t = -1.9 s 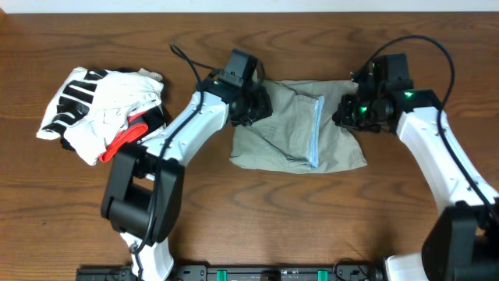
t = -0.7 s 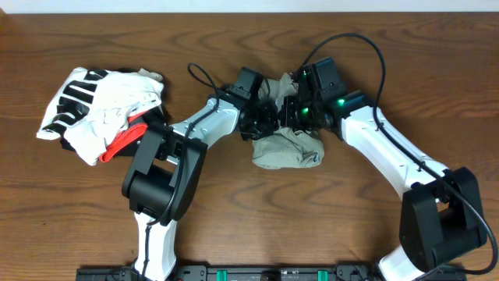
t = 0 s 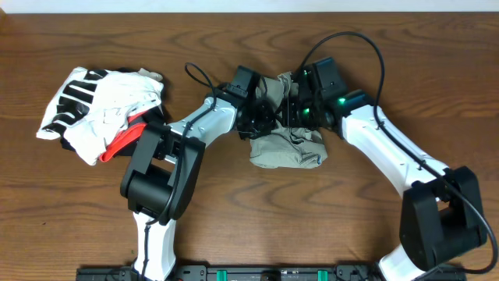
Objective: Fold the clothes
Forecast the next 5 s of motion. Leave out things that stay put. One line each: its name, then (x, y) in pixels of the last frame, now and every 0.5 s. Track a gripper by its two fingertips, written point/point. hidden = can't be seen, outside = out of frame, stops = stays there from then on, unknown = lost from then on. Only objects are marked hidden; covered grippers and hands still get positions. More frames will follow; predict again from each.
khaki shorts: (286, 126) (309, 125) (317, 125) (317, 125) (317, 125) (317, 125) (317, 125) (317, 125) (317, 125) (317, 125) (296, 124)
robot's left gripper: (273, 129)/(279, 125) (275, 129)/(281, 126) (275, 129)/(281, 126) (275, 129)/(282, 126) (270, 128)/(278, 128) (300, 142)/(310, 147) (285, 142)/(296, 146) (317, 134)/(334, 148) (311, 141)/(329, 151) (255, 130)/(274, 135) (221, 116)/(245, 121)
robot's right gripper: (276, 114)/(289, 114) (332, 102)/(332, 102) (341, 132)/(341, 132) (386, 135)/(390, 138) (377, 131)/(386, 137) (385, 122)/(390, 126) (355, 114)/(362, 118) (369, 117)/(380, 125) (374, 125)/(384, 133) (358, 126)/(358, 126) (336, 124)/(336, 124)

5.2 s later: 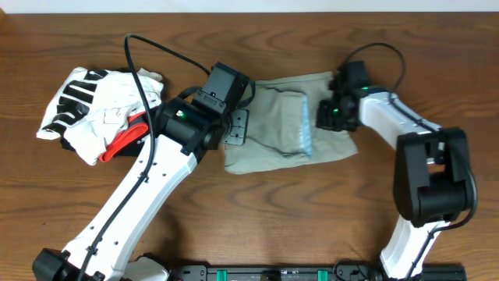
khaki shorts: (286, 124) (271, 130) (266, 132) (266, 132) (266, 132) (266, 132) (266, 132) (261, 133) (290, 136) (271, 134) (232, 126)
robot's left gripper: (217, 119)/(241, 124) (252, 124)/(276, 127) (273, 145)/(294, 150) (277, 156)/(293, 165) (268, 146)/(283, 156) (269, 143)/(285, 152) (268, 147)/(278, 152) (270, 147)/(271, 148) (244, 108)/(245, 108) (197, 98)/(198, 98) (190, 82)/(191, 82)
robot's right gripper: (319, 125)/(319, 125) (304, 148)/(304, 148) (325, 132)/(336, 136) (361, 116)/(372, 122) stops

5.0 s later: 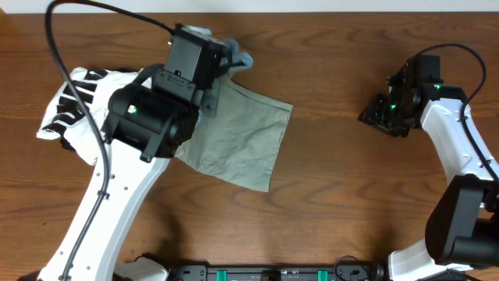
khaki shorts: (232, 126) (233, 132) (234, 136) (236, 136) (236, 136) (238, 138) (238, 140) (239, 140) (251, 138) (260, 136) (262, 135)
robot's left gripper: (190, 82)/(191, 82) (251, 117)/(252, 118) (270, 136)/(281, 139) (232, 107)/(250, 110) (201, 128)/(207, 127) (199, 172)/(202, 172) (181, 162)/(202, 161) (173, 152)/(198, 148) (172, 142)/(201, 136) (201, 135)/(226, 127) (221, 136)/(240, 128)
robot's right gripper: (360, 117)/(372, 124) (360, 118)/(372, 125) (360, 118)/(372, 125) (336, 118)/(343, 120) (263, 157)/(266, 155) (278, 176)/(280, 176) (307, 151)/(318, 149) (260, 131)/(264, 128) (289, 133)/(294, 132) (302, 130)/(306, 130) (304, 130)/(308, 129)

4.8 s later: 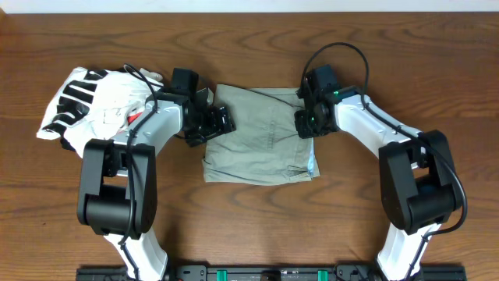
khaki shorts: (260, 136) (265, 134) (266, 139) (225, 132) (170, 120) (114, 107) (108, 106) stops
robot's left gripper: (213, 136)/(236, 127) (231, 131)/(244, 126) (243, 137)/(243, 137) (180, 75)/(180, 75) (73, 89)/(73, 88) (53, 135)/(66, 109) (82, 105)/(102, 100) (112, 192)/(165, 200) (103, 206)/(158, 211) stops
robot's right gripper: (303, 131)/(307, 130) (305, 130)/(310, 129) (311, 132)/(314, 132) (332, 98)/(340, 97) (331, 107)/(338, 107) (332, 113)/(339, 112) (325, 102)/(338, 100) (344, 119)/(390, 105) (348, 160)/(393, 148) (377, 170)/(425, 168) (359, 178)/(398, 178)

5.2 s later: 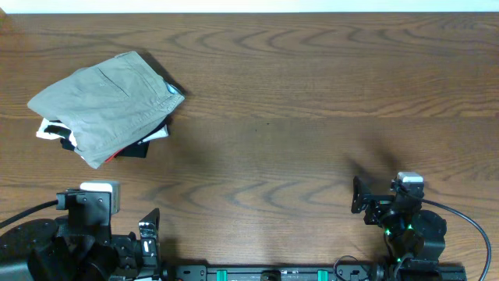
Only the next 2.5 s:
robot's left gripper: (102, 207)/(157, 211) (102, 207)/(157, 211) (88, 169)/(146, 173) (134, 163)/(178, 170) (152, 166)/(191, 174) (152, 165)/(191, 173)

